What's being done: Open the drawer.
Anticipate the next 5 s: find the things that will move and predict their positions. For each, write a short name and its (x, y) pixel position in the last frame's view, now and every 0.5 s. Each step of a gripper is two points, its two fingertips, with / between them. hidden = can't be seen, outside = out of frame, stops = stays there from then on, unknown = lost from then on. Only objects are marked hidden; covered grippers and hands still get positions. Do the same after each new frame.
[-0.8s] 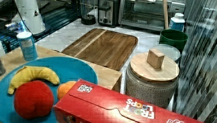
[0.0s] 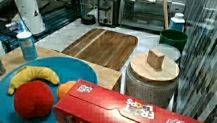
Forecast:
wooden drawer with black handle: (57, 86) (57, 86) (57, 86) (57, 86) (57, 86) (57, 86) (57, 86) (57, 86) (57, 86) (59, 84) (62, 81)
robot gripper: outside (87, 16)/(102, 11) (86, 25)/(100, 19) (85, 34)/(99, 28) (83, 43)/(96, 37) (79, 53)/(92, 46) (77, 60)/(90, 54) (78, 64)/(90, 58) (78, 65)/(91, 59) (80, 64)/(94, 58) (83, 62)/(97, 57)

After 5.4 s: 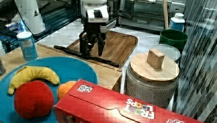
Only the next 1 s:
wooden drawer with black handle: (65, 78) (74, 68) (83, 59)
robot gripper: (86, 60)/(100, 56) (93, 53)/(106, 49) (100, 46)/(112, 43)

